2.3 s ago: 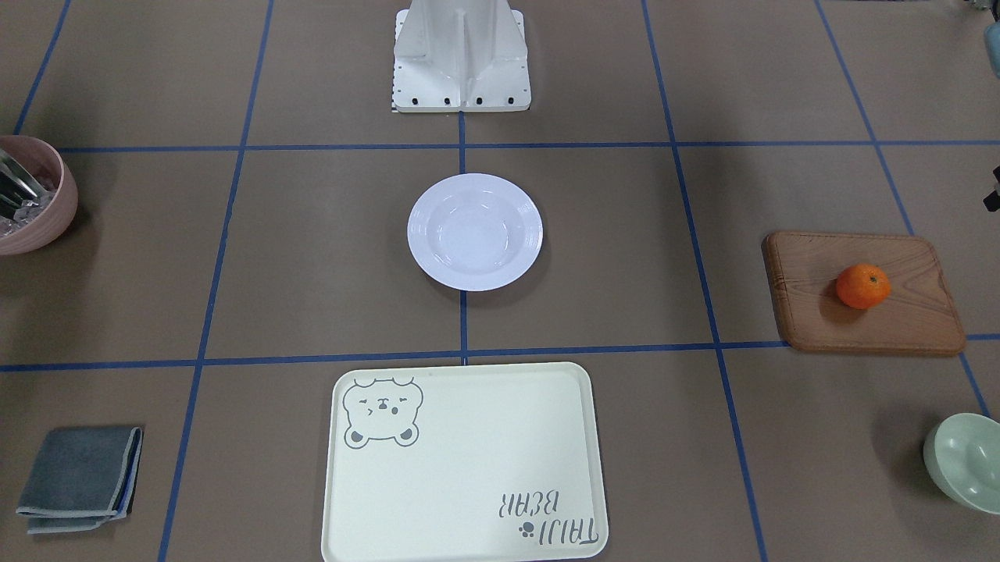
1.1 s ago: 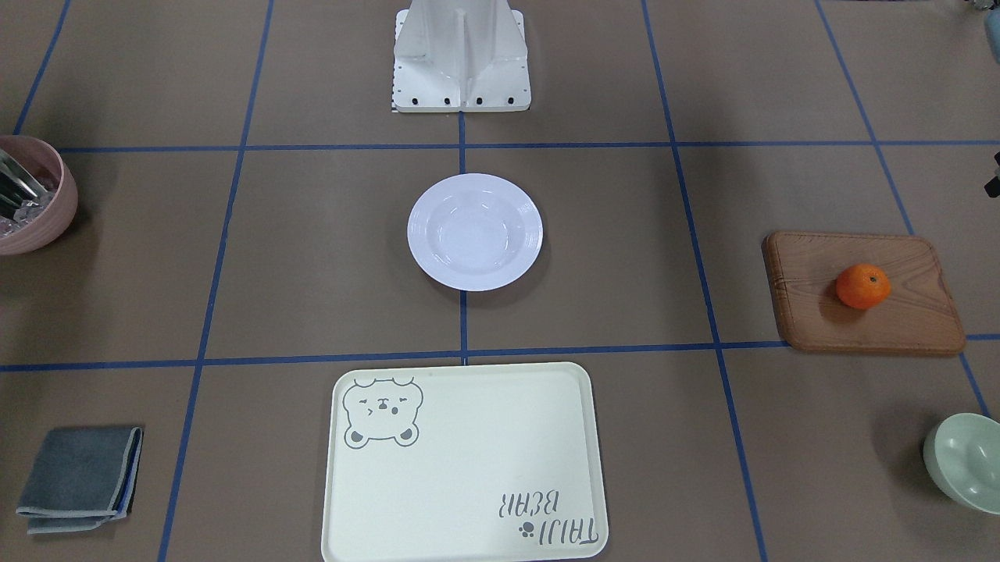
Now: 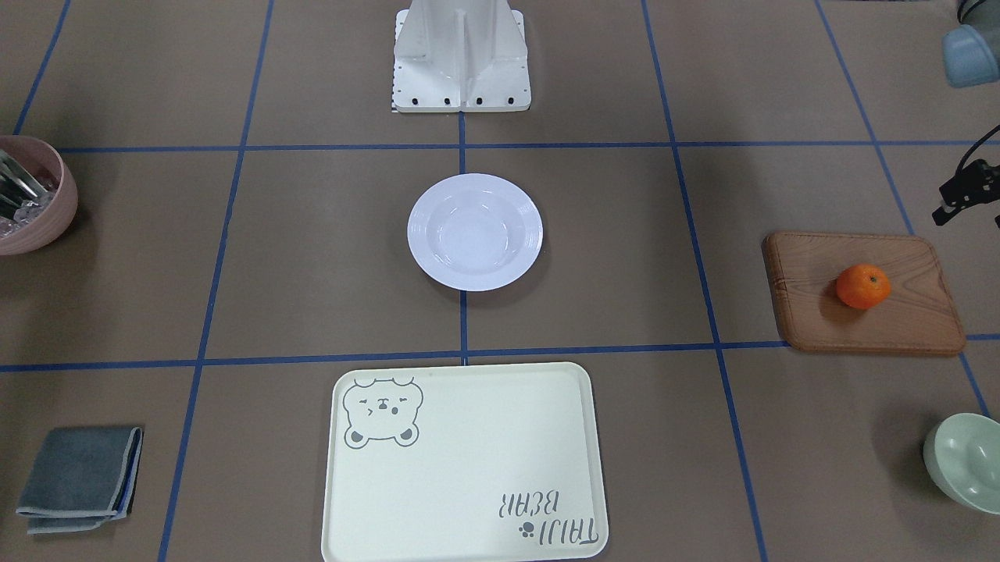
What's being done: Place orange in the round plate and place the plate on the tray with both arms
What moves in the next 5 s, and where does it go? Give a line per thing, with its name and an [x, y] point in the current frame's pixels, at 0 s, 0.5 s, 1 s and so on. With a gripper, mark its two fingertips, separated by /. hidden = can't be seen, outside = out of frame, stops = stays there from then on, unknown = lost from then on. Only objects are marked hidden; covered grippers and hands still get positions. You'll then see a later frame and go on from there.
orange: [862, 286] [862, 286] [862, 286] [862, 286] [862, 286] [862, 286] [859, 285] [852, 285] [809, 279] [700, 263] [591, 248]
robot's left gripper: [996, 227]/[937, 222] [935, 265]/[878, 262] [913, 271]/[859, 270] [899, 278]/[844, 277] [896, 284]/[842, 285] [895, 285]/[842, 285] [891, 288]/[840, 288] [885, 289]/[843, 289] [859, 281]/[816, 281] [767, 261]/[723, 266] [619, 234]/[575, 241]

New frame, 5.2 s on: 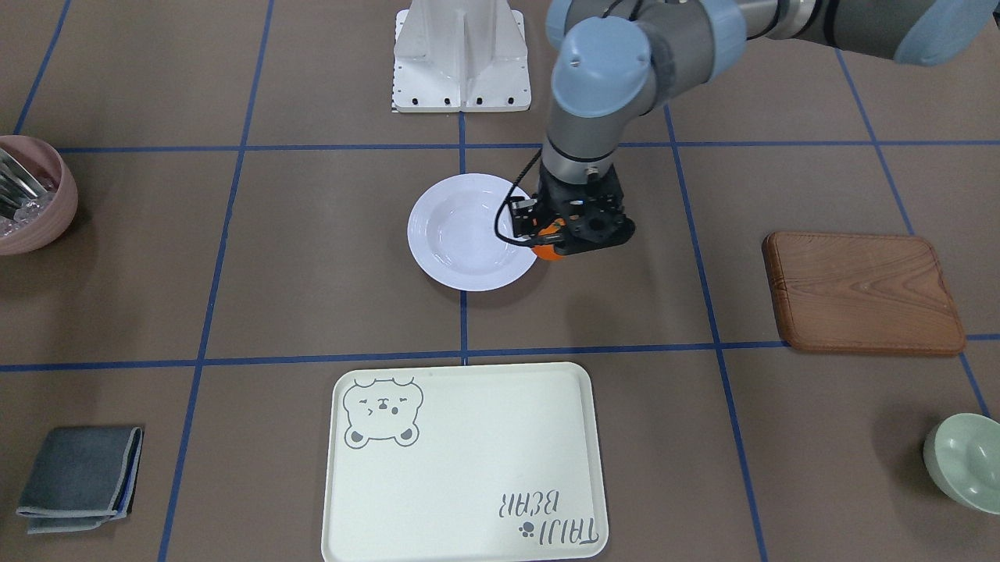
orange: [550, 242] [507, 235] [467, 229] stops
robot's left gripper: [578, 233]/[533, 241] [509, 244]/[468, 251] [496, 236]/[457, 242] [492, 225]/[453, 231] [493, 221]/[455, 228] [504, 213]/[451, 221] [580, 215]/[524, 220] [659, 233]/[601, 236] [702, 248]/[643, 253] [713, 255]/[654, 261] [713, 255]/[654, 261]
robot's right gripper: outside outside outside outside outside outside [126, 271]/[57, 285] [299, 248]/[243, 259] [391, 219]/[345, 228] [400, 223]/[363, 235] [418, 225]/[385, 240]

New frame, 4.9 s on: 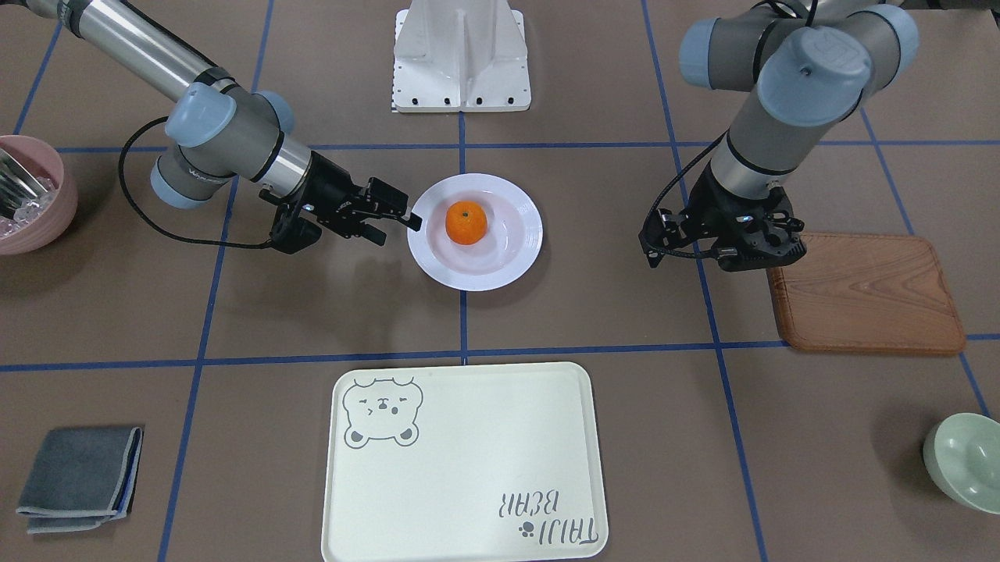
orange: [466, 223] [466, 223] [466, 223] [466, 223] [469, 223] [478, 223] [487, 226] stops
robot's right gripper: [417, 225]/[384, 239] [422, 225]/[391, 240] [431, 220]/[400, 235] [434, 220]/[404, 234] [432, 225]/[415, 233] [432, 224]/[419, 230] [430, 225]/[427, 226] [438, 218]/[421, 226] [445, 214]/[423, 224] [449, 214]/[431, 222] [445, 214]/[442, 216]

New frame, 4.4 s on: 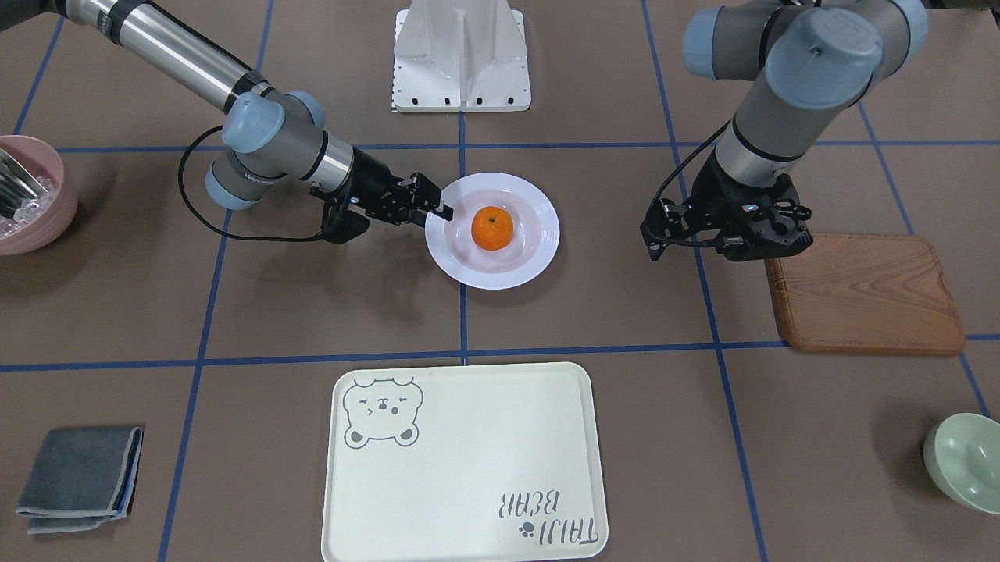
orange: [492, 228] [492, 227] [492, 226] [490, 229] [483, 244] [477, 286] [473, 376] [469, 465] stops
white round plate: [492, 229] [492, 229] [491, 228] [488, 232] [480, 246] [472, 283] [463, 364] [454, 445] [456, 451] stops
robot's left gripper: [715, 249]/[655, 254] [714, 247]/[655, 253] [714, 247]/[654, 252] [714, 242]/[654, 248] [716, 240]/[655, 246] [724, 240]/[663, 247] [754, 242]/[693, 250] [762, 234]/[699, 242] stops
robot's right gripper: [449, 214]/[429, 223] [447, 214]/[439, 218] [446, 209]/[443, 211] [434, 203]/[432, 204] [420, 205]/[419, 206] [421, 243]/[421, 244] [439, 322]/[438, 323] [426, 382]/[426, 381] [433, 385]/[432, 384] [437, 383]/[436, 381] [442, 360]/[436, 351]

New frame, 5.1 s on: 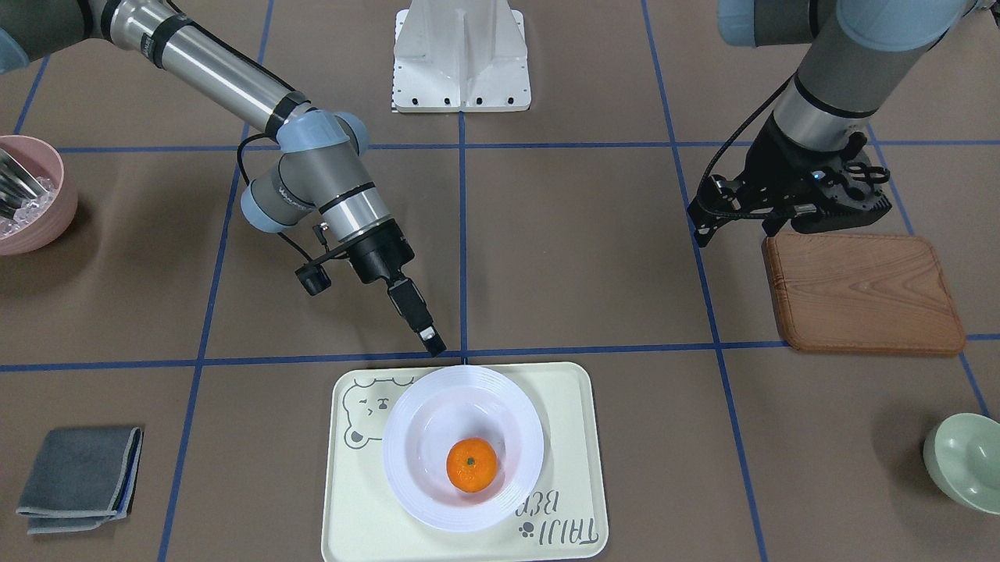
robot's left gripper: [765, 232]/[701, 241] [767, 233]/[704, 241] [778, 238]/[713, 243] [819, 249]/[750, 249] [898, 259]/[823, 252] [970, 269]/[892, 258] outside/[966, 258] outside/[986, 254] outside/[985, 249] outside/[983, 245] outside/[981, 246]
robot's right gripper: [441, 353]/[434, 344] [423, 282]/[411, 280] [365, 259]/[332, 270] [265, 296]/[213, 313] [131, 309]/[63, 334] outside outside outside outside stops

